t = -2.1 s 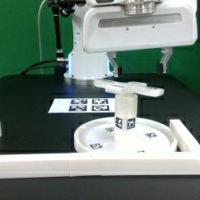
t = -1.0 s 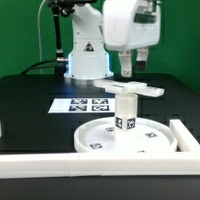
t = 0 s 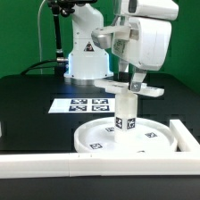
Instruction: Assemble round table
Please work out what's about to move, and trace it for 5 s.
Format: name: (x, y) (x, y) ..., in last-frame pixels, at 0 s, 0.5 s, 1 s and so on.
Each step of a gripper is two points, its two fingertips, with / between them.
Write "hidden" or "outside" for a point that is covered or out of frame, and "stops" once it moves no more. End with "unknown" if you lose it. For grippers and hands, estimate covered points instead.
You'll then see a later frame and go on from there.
white cross-shaped table base: (128, 89) (127, 89) (125, 89) (123, 89) (121, 90) (118, 90) (120, 90) (118, 90) (120, 90) (122, 90) (124, 90)
white cylindrical table leg: (126, 116) (124, 116) (123, 116) (121, 116) (119, 116) (116, 116) (117, 116) (117, 116) (119, 116) (122, 116) (124, 116)
white round tabletop: (126, 139) (124, 139) (123, 139) (121, 139) (119, 139) (116, 139) (117, 139) (117, 139) (119, 139) (122, 139) (124, 139)
gripper: (134, 90)/(123, 82) (131, 91)/(124, 85) (129, 91)/(124, 85) (122, 92)/(126, 85) (115, 91)/(128, 86) (108, 90)/(129, 87) (107, 89)/(130, 89) (108, 89)/(130, 90) (111, 89)/(130, 90) (118, 88)/(127, 91) (127, 88)/(124, 92)

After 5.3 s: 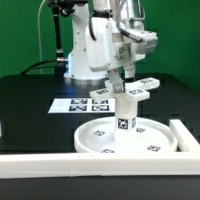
gripper: (129, 88)/(122, 92) (130, 84)/(121, 89) (132, 77)/(128, 81) (123, 79)/(143, 79) (117, 81)/(148, 78) (117, 81)/(152, 77) (120, 80)/(150, 75) (121, 86)/(140, 79) (121, 91)/(131, 84) (121, 93)/(130, 87) (118, 93)/(127, 88)

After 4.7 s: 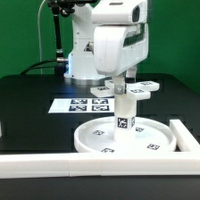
gripper: (122, 93)/(129, 87) (115, 93)/(130, 88) (115, 91)/(138, 89) (114, 91)/(138, 90) (118, 90)/(136, 92) (123, 90)/(131, 93) (126, 89)/(127, 93) (128, 81)/(134, 87) (126, 74)/(144, 76) (120, 76)/(152, 74) (116, 78)/(152, 75)

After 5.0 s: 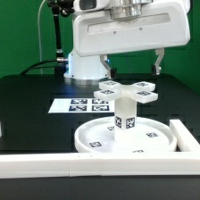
gripper: (116, 78)/(152, 75) (119, 79)/(149, 74) (122, 80)/(139, 74) (131, 85)/(132, 77) (127, 91)/(127, 82) (126, 95)/(127, 86) (124, 94)/(125, 88) (119, 93)/(129, 88) (114, 92)/(132, 89) (111, 91)/(134, 90) (114, 89)/(136, 91)

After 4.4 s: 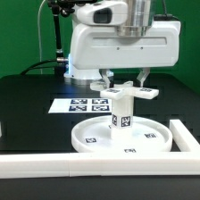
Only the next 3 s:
white round tabletop: (122, 137) (122, 137) (123, 137) (125, 137) (125, 138) stops
gripper: (112, 91)/(134, 89) (113, 90)/(136, 91) (115, 89)/(135, 93) (121, 89)/(131, 93) (125, 89)/(128, 94) (131, 90)/(121, 94) (133, 90)/(119, 94)

